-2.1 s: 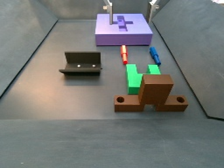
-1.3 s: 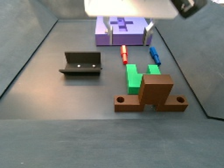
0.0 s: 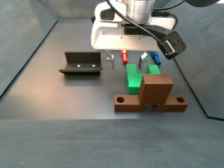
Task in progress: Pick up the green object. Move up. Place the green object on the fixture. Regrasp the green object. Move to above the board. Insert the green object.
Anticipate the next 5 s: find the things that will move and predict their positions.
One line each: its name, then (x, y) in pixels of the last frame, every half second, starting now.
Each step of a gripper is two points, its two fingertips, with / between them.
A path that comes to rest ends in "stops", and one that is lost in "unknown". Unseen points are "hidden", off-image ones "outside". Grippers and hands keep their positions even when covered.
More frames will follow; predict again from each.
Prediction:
green U-shaped block: (145, 79) (145, 79) (143, 79) (142, 79) (142, 77) (141, 75) (141, 64) (130, 57) (117, 58) (104, 53) (97, 49)
gripper: (112, 67)/(138, 68) (113, 70)/(138, 71) (121, 72)/(132, 73) (121, 72)/(132, 72) (121, 70)/(132, 71) (120, 71)/(131, 71) (121, 58)/(132, 59) (109, 48)/(121, 48) (99, 49)/(110, 49) (88, 41)/(100, 42) (80, 32)/(92, 34)

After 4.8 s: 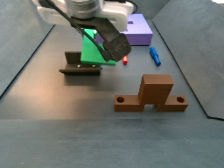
green U-shaped block: (99, 48) (93, 50) (86, 51) (83, 54) stops
gripper: (82, 35)/(94, 37) (76, 36)/(88, 38) (69, 38)/(81, 40) (67, 42)/(79, 44) (60, 42)/(85, 45) (46, 23)/(74, 25) (46, 23)/(72, 28) (49, 27)/(71, 33) (46, 27)/(63, 35) (35, 23)/(58, 30) (42, 32)/(69, 37)

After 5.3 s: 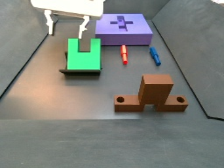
green U-shaped block: (84, 55) (84, 55) (84, 55) (83, 55) (83, 54) (82, 54) (82, 49) (78, 28) hidden hidden hidden
gripper: (52, 35)/(79, 39) (54, 34)/(81, 38) (58, 40)/(84, 43) (59, 47)/(84, 49) (67, 47)/(78, 48) (65, 46)/(77, 47) (67, 46)/(78, 47) (60, 19)/(73, 21) outside outside outside

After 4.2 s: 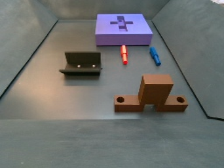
green U-shaped block: hidden hidden hidden hidden hidden (114, 0) (116, 1) (119, 5) (122, 9) (123, 11) (123, 13)
gripper: outside outside outside outside outside outside outside outside (108, 3)/(117, 3) (110, 3)/(119, 3) (110, 5)/(118, 5)

